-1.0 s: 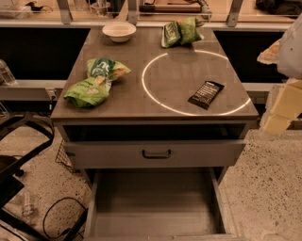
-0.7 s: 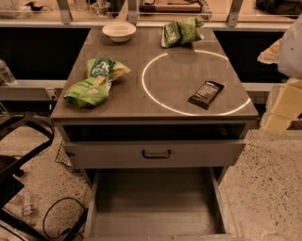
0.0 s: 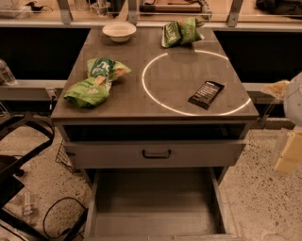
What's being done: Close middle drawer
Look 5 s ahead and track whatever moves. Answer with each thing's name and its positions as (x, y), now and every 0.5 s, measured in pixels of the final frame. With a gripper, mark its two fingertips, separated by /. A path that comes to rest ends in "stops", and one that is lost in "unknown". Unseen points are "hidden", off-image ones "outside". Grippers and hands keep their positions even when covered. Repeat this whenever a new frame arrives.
robot gripper: (262, 90)/(276, 173) (265, 126)/(283, 201) (277, 176)/(289, 220) (287, 201)/(288, 220) (290, 210)/(288, 221) (290, 211)/(287, 222) outside outside outside outside outside

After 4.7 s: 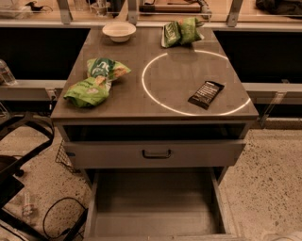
gray drawer with black handle: (157, 206) (157, 206) (157, 206) (157, 205) (157, 203) (157, 199) (156, 193) (156, 188) (155, 183) (155, 176) (155, 171)
robot gripper: outside outside outside outside outside outside outside (189, 226)/(188, 234) (184, 216)/(182, 225) (179, 208)/(178, 216) (175, 202)/(174, 210)

